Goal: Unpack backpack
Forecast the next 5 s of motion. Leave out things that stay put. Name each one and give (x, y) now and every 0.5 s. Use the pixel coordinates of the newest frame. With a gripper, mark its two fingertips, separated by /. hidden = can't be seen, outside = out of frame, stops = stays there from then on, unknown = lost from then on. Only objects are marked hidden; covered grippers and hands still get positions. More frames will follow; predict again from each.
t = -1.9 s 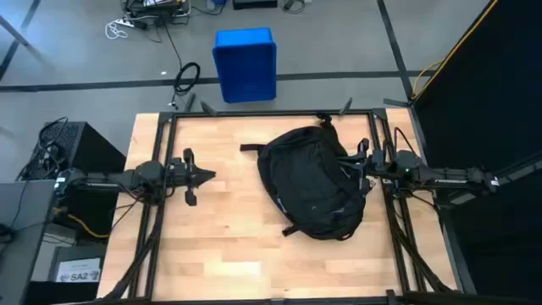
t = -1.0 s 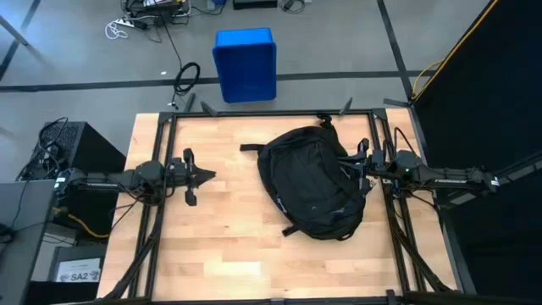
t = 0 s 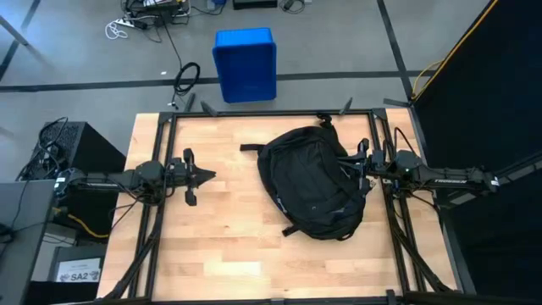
robot's right gripper: (336, 161)/(337, 160) (336, 161)/(337, 160) (336, 161)/(337, 160) (336, 161)/(337, 160) (336, 161)/(337, 160) (336, 161)/(337, 160) (337, 160)/(337, 159) (344, 157)/(343, 156) (328, 174)/(328, 173) (315, 210)/(315, 208) (315, 224)/(313, 215)

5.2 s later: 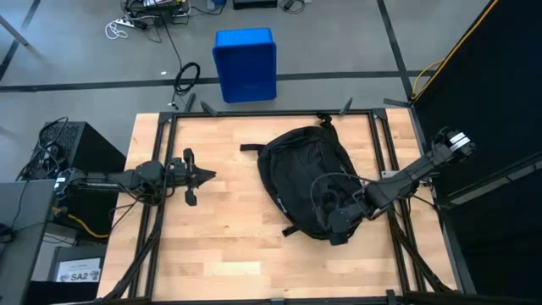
black backpack: (311, 182) (311, 177) (311, 179) (311, 190) (311, 197) (311, 197) (311, 197) (311, 197) (311, 197) (310, 196) (304, 188)
robot's left gripper: (217, 175)/(217, 175) (217, 175)/(217, 175) (217, 175)/(217, 175) (214, 170)/(214, 170) (213, 169)/(213, 169) (225, 175)/(225, 175) (259, 190)/(259, 191) (272, 190)/(270, 202) (279, 183)/(277, 195) (285, 180)/(283, 187) (279, 180)/(279, 180)
robot's right gripper: (316, 222)/(314, 210) (317, 213)/(316, 203) (318, 218)/(318, 218) (318, 226)/(318, 226) (316, 223)/(316, 223) (308, 215)/(308, 215) (304, 214)/(304, 214) (304, 216)/(304, 216) (302, 216)/(302, 216) (306, 237)/(306, 237) (316, 238)/(316, 238)

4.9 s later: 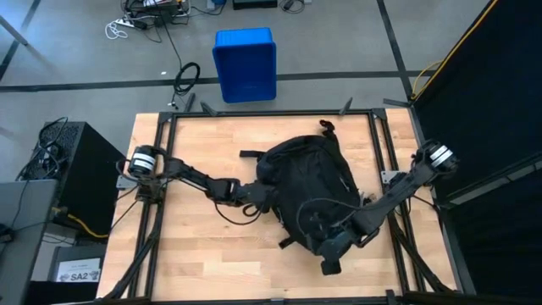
black backpack: (307, 192) (289, 173) (289, 181) (291, 182) (286, 175) stops
robot's left gripper: (281, 180)/(281, 180) (267, 193)/(267, 193) (267, 196)/(267, 196) (268, 195)/(268, 195) (268, 194)/(268, 194) (268, 194)/(268, 194) (268, 194)/(268, 194) (268, 194)/(268, 194) (262, 188)/(262, 191) (270, 217)/(269, 230) (277, 211)/(277, 223)
robot's right gripper: (310, 248)/(310, 248) (326, 208)/(326, 208) (313, 217)/(313, 217) (310, 211)/(310, 208) (310, 211)/(310, 208) (286, 238)/(286, 232) (295, 220)/(296, 213) (298, 215)/(298, 214) (300, 216)/(300, 216) (299, 217)/(299, 217) (295, 222)/(295, 222)

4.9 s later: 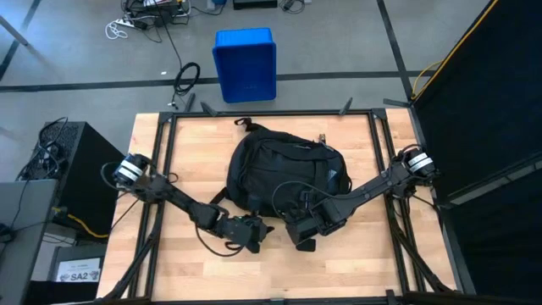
black backpack: (286, 175) (287, 175) (289, 175) (289, 175) (284, 176) (278, 179) (270, 186) (266, 192) (265, 193) (262, 193) (260, 192)
robot's left gripper: (276, 213)/(275, 226) (279, 204)/(279, 216) (285, 204)/(285, 217) (286, 205)/(285, 217) (284, 207)/(284, 207) (272, 211)/(272, 211) (265, 223)/(265, 223) (261, 233)/(261, 233) (261, 234)/(261, 234) (257, 233)/(257, 233) (257, 232)/(256, 234)
robot's right gripper: (297, 221)/(297, 221) (289, 223)/(289, 223) (287, 223)/(287, 223) (284, 223)/(284, 223) (295, 228)/(295, 228) (330, 227)/(330, 227) (314, 238)/(314, 238) (298, 248)/(298, 248) (294, 241)/(294, 241) (291, 241)/(291, 241) (289, 237)/(289, 237)

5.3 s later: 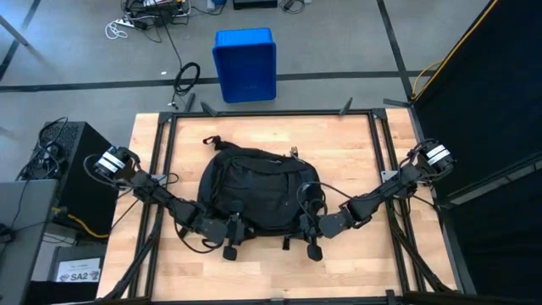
robot's left gripper: (257, 230)/(256, 237) (255, 232)/(253, 242) (255, 233)/(252, 245) (261, 235)/(258, 248) (263, 230)/(261, 244) (266, 230)/(264, 244) (275, 232)/(273, 245) (276, 229)/(275, 245) (277, 226)/(275, 242) (278, 223)/(277, 239) (279, 222)/(278, 238)

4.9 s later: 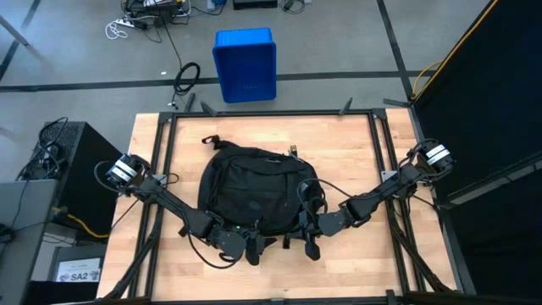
robot's left gripper: (279, 222)/(278, 238) (279, 222)/(278, 238) (279, 222)/(278, 238) (283, 223)/(282, 239) (285, 215)/(284, 232) (285, 219)/(284, 227) (285, 222)/(285, 223) (285, 223)/(285, 223) (285, 229)/(285, 229) (283, 236)/(283, 236) (274, 245)/(274, 245)

